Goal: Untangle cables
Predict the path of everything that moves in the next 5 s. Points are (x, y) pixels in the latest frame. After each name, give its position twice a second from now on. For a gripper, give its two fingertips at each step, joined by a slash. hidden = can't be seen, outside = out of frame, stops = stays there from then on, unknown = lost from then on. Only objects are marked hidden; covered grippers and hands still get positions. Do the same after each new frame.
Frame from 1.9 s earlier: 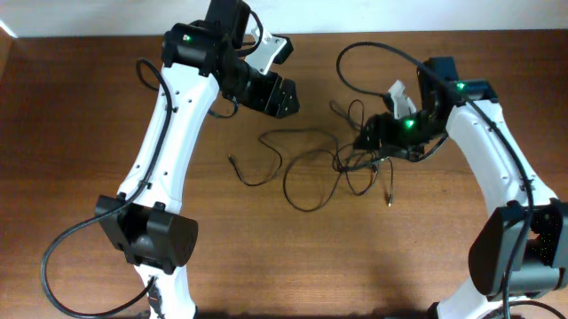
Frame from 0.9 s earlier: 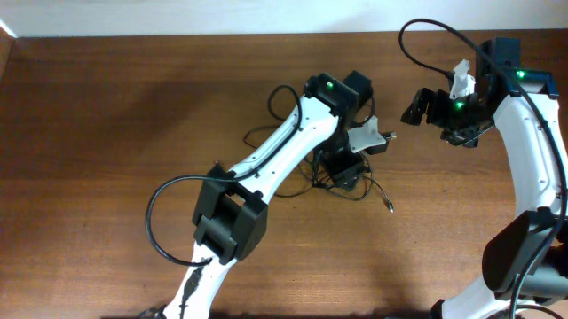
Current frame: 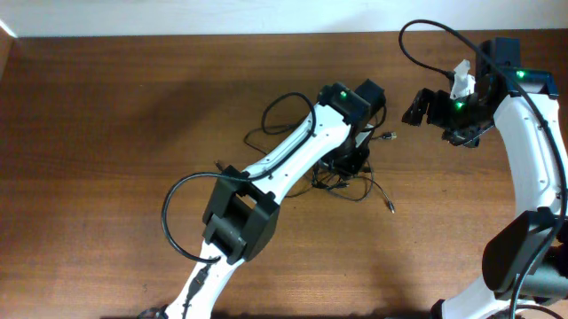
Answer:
thin black cable: (288, 158) (288, 158) (306, 155) (331, 142) (355, 128) (318, 92) (281, 81) (260, 158) (274, 163) stops
long black USB cable: (346, 167) (346, 168) (348, 152) (360, 138) (373, 124) (358, 127) (344, 129) (337, 131) stops
thick black USB cable: (321, 163) (323, 163) (333, 149) (351, 134) (368, 120) (360, 121) (352, 124) (348, 133) stops
robot's left gripper: (336, 172)/(345, 177) (338, 181)/(338, 181) (355, 117)/(355, 117) (373, 84)/(373, 84) (355, 54)/(355, 54) (290, 22)/(290, 22) outside (248, 72)/(248, 72) (273, 89)/(273, 89) stops
robot's right gripper: (405, 118)/(441, 135) (406, 120)/(443, 136) (374, 108)/(399, 120) (353, 94)/(367, 101) (376, 85)/(388, 98) (403, 119)/(422, 130) (401, 119)/(425, 131) (394, 118)/(429, 134) stops

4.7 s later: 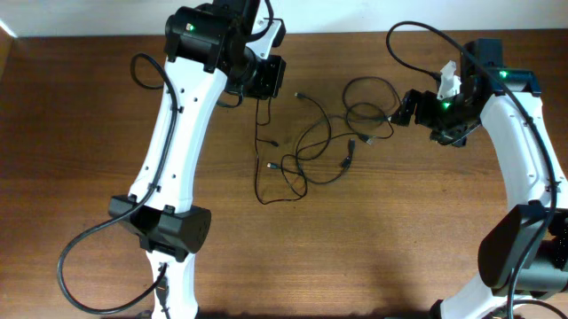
thin black cable: (274, 163) (272, 163) (252, 156) (231, 154) (236, 151) (248, 144) (280, 146) (280, 164) (262, 170) (261, 168) (254, 160)
long black USB cable: (337, 131) (337, 131) (337, 131) (337, 131) (347, 126) (373, 113) (422, 126) (404, 177) (406, 177) (405, 177) (401, 176)
thick black USB cable: (348, 133) (348, 133) (348, 133) (348, 133) (353, 130) (366, 122) (377, 126) (380, 142) (380, 142) (377, 142) (368, 139)
robot's left gripper: (273, 89)/(273, 89) (259, 91)/(270, 93) (223, 74)/(270, 81) (129, 62)/(176, 52) (132, 67)/(174, 58) (215, 79)/(248, 90) (302, 133)/(319, 156) (264, 116)/(297, 141) (312, 196)/(312, 196) (288, 193)/(288, 193) (227, 149)/(228, 149)
robot's right gripper: (393, 119)/(430, 135) (393, 119)/(429, 135) (383, 135)/(414, 145) (271, 169)/(298, 160) (317, 103)/(317, 103) (402, 56)/(402, 56) (504, 42)/(504, 42) (483, 27)/(522, 56) stops

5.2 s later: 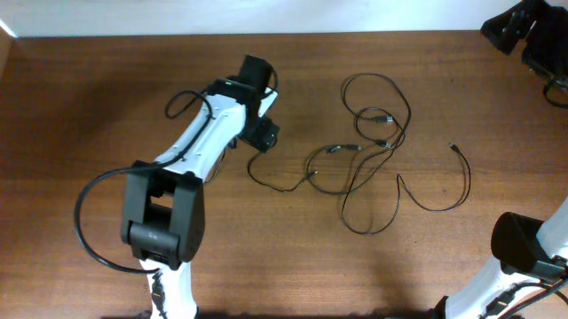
thin black cable: (251, 157) (248, 152) (248, 152) (259, 157) (264, 152) (198, 83) (91, 125) (35, 173) (51, 177) (55, 181) (56, 184)
thick black USB cable: (365, 138) (365, 138) (365, 138) (365, 138) (365, 138) (356, 133) stops
robot's left gripper: (227, 123)/(261, 142) (227, 131)/(254, 152) (210, 134)/(243, 149) (234, 150)/(262, 163) (258, 158)/(258, 158) (195, 72)/(195, 72) (69, 88)/(69, 88) (12, 179)/(12, 179) (63, 185)/(63, 185) (27, 186)/(47, 144) (152, 73)/(197, 67)

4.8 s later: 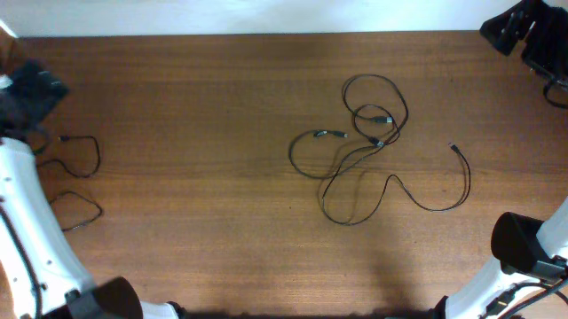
long black USB cable: (389, 172) (389, 172) (389, 172) (389, 172) (362, 126) (255, 92) (159, 101) (211, 151) (217, 162) (224, 173) (217, 155)
robot's left gripper: (14, 126)/(52, 88) (313, 76)/(345, 92) (364, 130)/(386, 152) (369, 141)/(369, 141) (340, 23)/(340, 23) outside outside (183, 108)/(183, 108) (223, 154)/(245, 162) (227, 155)/(250, 150) (219, 158)/(219, 158)
robot's right gripper: (483, 29)/(523, 55) (482, 30)/(524, 54) (471, 44)/(510, 70) (471, 48)/(512, 71) (473, 49)/(515, 72) (460, 70)/(499, 94) stops

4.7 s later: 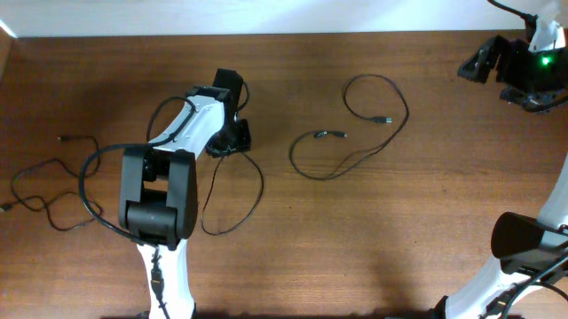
long black USB cable: (226, 177) (212, 140) (197, 102) (198, 122) (210, 166) (216, 177) (216, 175) (203, 112) (191, 49) (96, 66) (108, 113)
robot's left gripper: (225, 155)/(242, 152) (210, 155)/(210, 155) (143, 11)/(143, 11) (171, 41)/(171, 41) (197, 121)/(197, 121) (203, 146)/(224, 152) (218, 143)/(230, 149) (227, 146)/(227, 146) (163, 16)/(163, 16) (64, 60)/(64, 60) (62, 127)/(85, 97)

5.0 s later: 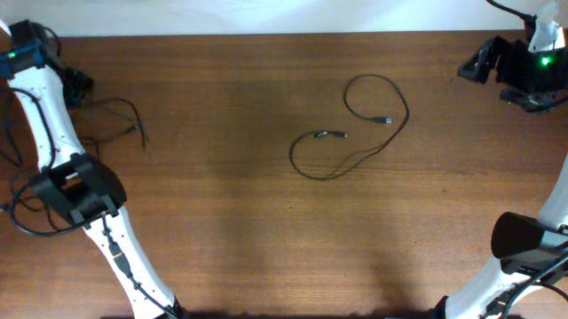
long black USB cable: (108, 113) (113, 110) (118, 107) stops
thick black USB cable: (353, 132) (353, 132) (353, 132) (353, 132) (353, 132) (336, 112) (314, 88) (272, 97) (253, 128) (275, 150) (293, 167)
robot's left gripper: (62, 127)/(85, 97) (61, 110)/(91, 90) (149, 48)/(184, 40) (332, 124)/(351, 147) (355, 156)/(360, 163) (373, 93)/(373, 93) (315, 53)/(315, 53) (259, 73)/(259, 73) (282, 150)/(282, 150) (247, 110)/(247, 110) (295, 144)/(295, 144)
robot's right gripper: (459, 71)/(500, 93) (459, 71)/(500, 93) (459, 72)/(500, 93) (460, 72)/(501, 93) (460, 72)/(500, 93) (439, 61)/(475, 78) (379, 69)/(403, 82) (328, 97)/(350, 106) (390, 86)/(410, 101) (394, 91)/(415, 105) (394, 92)/(416, 106)

